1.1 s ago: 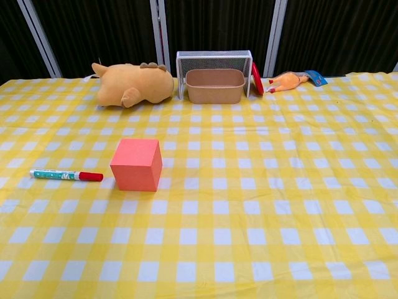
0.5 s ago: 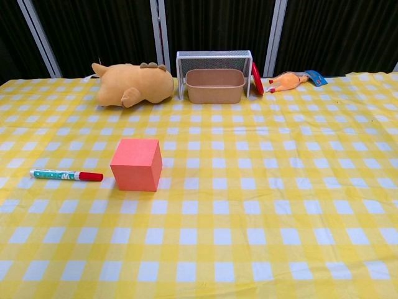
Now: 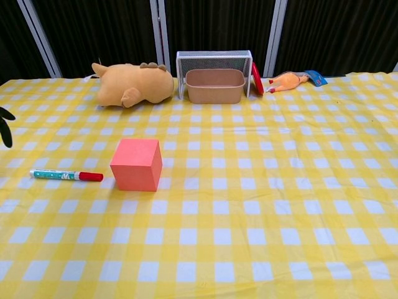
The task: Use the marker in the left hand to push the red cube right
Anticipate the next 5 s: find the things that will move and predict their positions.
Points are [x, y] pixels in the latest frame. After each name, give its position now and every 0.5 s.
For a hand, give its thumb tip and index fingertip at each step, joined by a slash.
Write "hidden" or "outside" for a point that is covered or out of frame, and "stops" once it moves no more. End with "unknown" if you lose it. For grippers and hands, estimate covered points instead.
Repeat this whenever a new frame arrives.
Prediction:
marker with red cap: [67, 176] [67, 176] [67, 176] [65, 177] [66, 175] [89, 171] [123, 170] [154, 168] [155, 170] [166, 169] [195, 167]
red cube: [137, 164] [137, 164] [137, 164] [137, 164] [137, 164] [144, 164] [178, 164] [212, 163] [213, 164] [224, 164] [253, 164]
left robot hand: [0, 170]/[9, 146] [42, 177]/[52, 157] [57, 182]/[62, 168] [59, 183]/[61, 172] [61, 181]/[61, 171] [85, 177]/[85, 167] [117, 176]/[118, 166] [147, 175]/[147, 164] [149, 177]/[149, 166] [160, 176]/[160, 165] [187, 174]/[188, 162]

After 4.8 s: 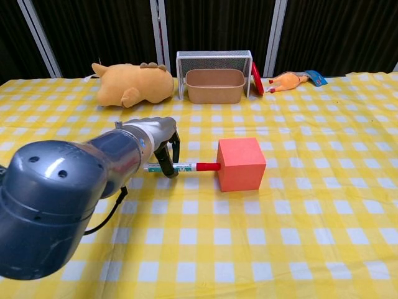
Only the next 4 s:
marker with red cap: [182, 168] [214, 165] [221, 168] [231, 167] [244, 168] [219, 161] [143, 156] [80, 162] [78, 173]
red cube: [240, 164] [272, 164] [282, 166] [290, 167] [302, 167] stops
left robot hand: [175, 174]/[175, 163] [205, 173]/[206, 161] [213, 176]/[213, 164] [222, 175]/[223, 163] [234, 176]/[234, 164] [212, 169]/[213, 157] [137, 162]/[138, 151] [71, 166]/[74, 153] [57, 170]/[67, 149]

